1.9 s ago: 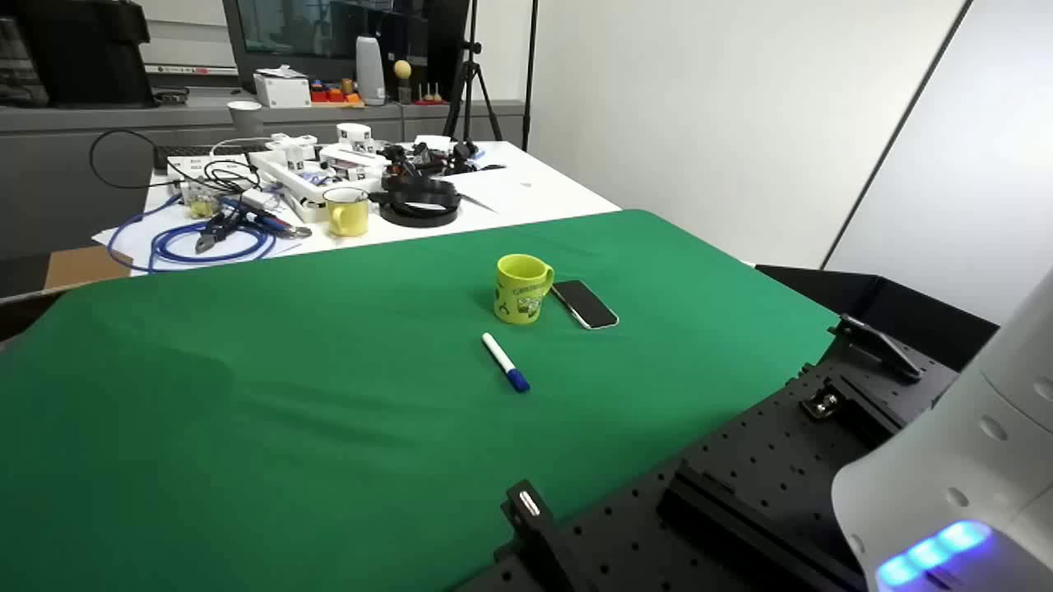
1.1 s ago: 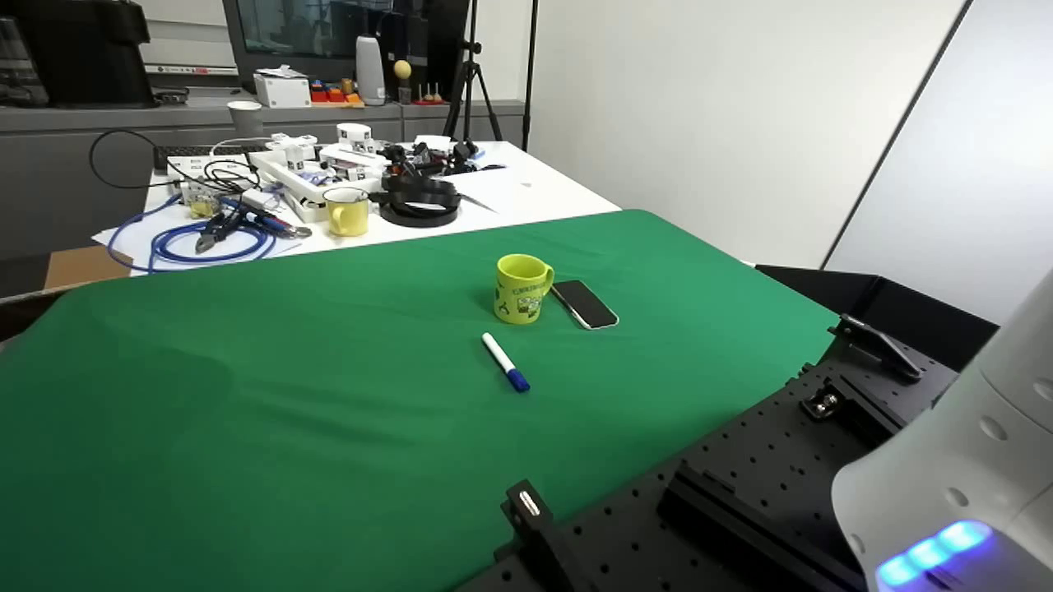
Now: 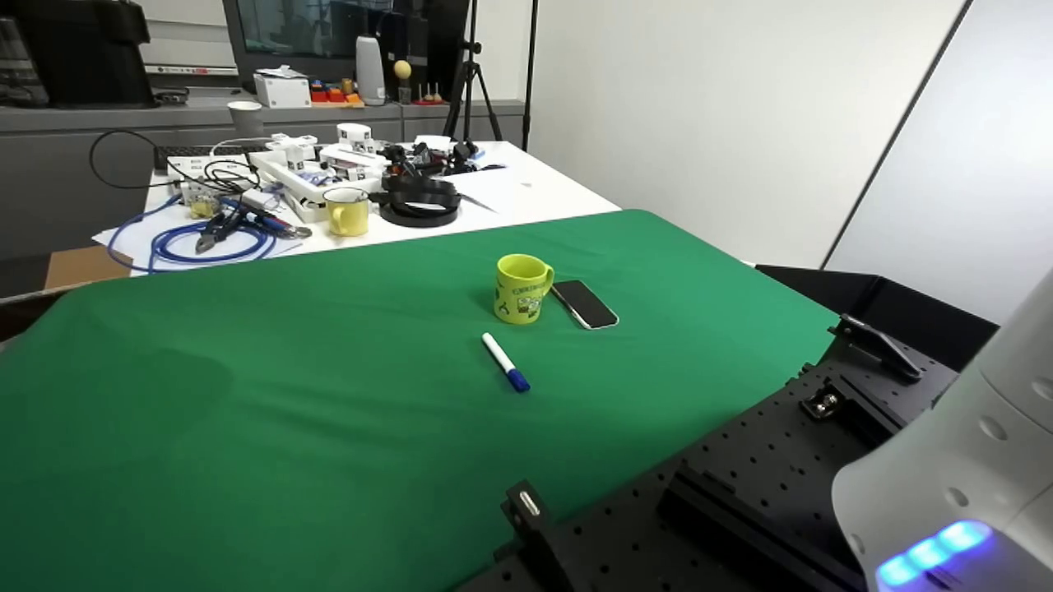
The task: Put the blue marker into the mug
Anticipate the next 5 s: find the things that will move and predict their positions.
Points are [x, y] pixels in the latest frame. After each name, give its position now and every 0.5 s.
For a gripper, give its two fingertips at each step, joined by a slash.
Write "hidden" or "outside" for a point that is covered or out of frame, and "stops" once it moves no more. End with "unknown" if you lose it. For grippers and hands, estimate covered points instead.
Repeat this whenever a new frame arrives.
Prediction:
gripper: outside outside outside [520, 21]/[478, 31] [514, 82]/[473, 95] [510, 84]/[469, 96] [514, 188]/[474, 206] [529, 224]/[491, 245] [530, 239]/[486, 256] [540, 299]/[495, 315] [522, 322]/[476, 337]

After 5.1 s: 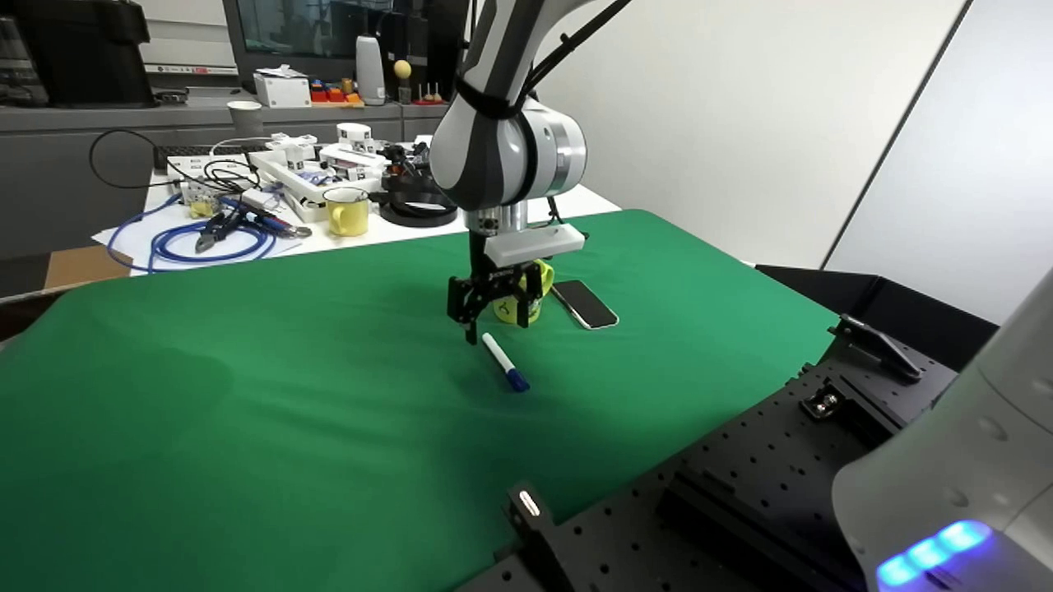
white marker with blue cap: [505, 362] [505, 362] [503, 363] [496, 362] [478, 337] [486, 269] [518, 231] [534, 219] [533, 218] [527, 228] [523, 233]
gripper: [520, 324]/[474, 339] [509, 337]/[467, 352] [499, 350]/[480, 357] [492, 352]/[483, 356] [475, 327]/[465, 329] [477, 260]/[467, 259] [521, 239]/[511, 234] [542, 228]/[533, 222] [538, 226]/[530, 220] [532, 237]/[524, 230] [529, 242]/[522, 235]

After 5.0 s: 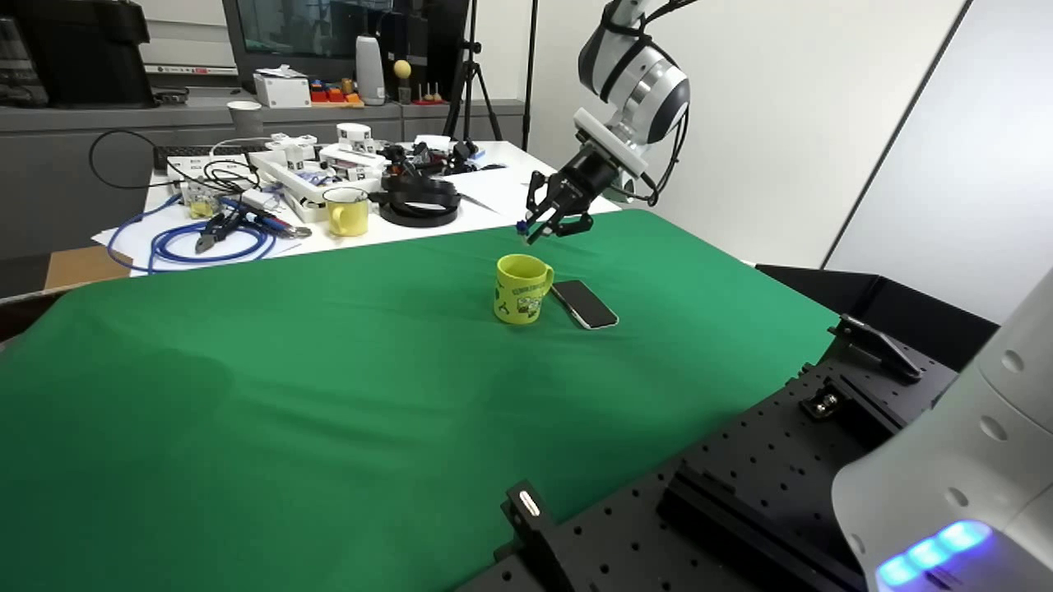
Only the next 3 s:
white marker with blue cap: [523, 233] [522, 233] [522, 233] [522, 234] [528, 247] [531, 260] [525, 286]
gripper: [529, 242]/[522, 235] [528, 240]/[521, 234] [528, 240]/[521, 234] [528, 241]/[521, 234] [533, 254]/[526, 247] [540, 265]/[530, 255] [550, 264]/[522, 236]

